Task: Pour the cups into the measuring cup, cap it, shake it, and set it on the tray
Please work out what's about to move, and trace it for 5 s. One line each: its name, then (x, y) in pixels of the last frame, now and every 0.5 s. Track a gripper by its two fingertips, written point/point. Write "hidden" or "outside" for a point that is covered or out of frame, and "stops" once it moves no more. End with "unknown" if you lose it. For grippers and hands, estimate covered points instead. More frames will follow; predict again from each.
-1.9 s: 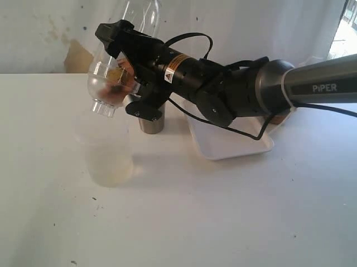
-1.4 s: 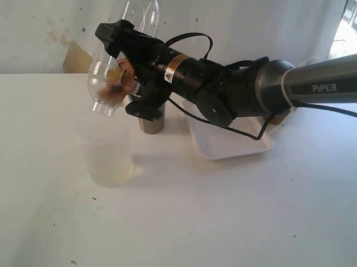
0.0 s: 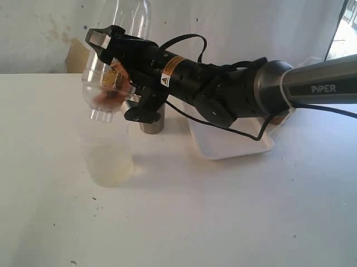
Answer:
clear lidded measuring shaker: (116, 57) (116, 57) (116, 57) (137, 57) (216, 49) (209, 57) (223, 53) (224, 68) (217, 84) (217, 87) (217, 88)
robot's right gripper: (124, 51)/(89, 34) (124, 51)/(89, 34) (124, 52)/(89, 34) (127, 59)/(103, 25) (209, 44)/(250, 48) (199, 56)/(240, 54) (193, 60)/(229, 54) (193, 69)/(222, 60) (198, 98)/(223, 82) (197, 94)/(222, 81) (196, 93)/(222, 81)

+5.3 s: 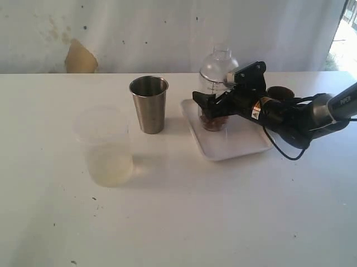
robot's right gripper: (194, 94)/(223, 79) (194, 86)/(224, 71) (193, 73)/(223, 59) outside outside outside outside outside outside outside outside

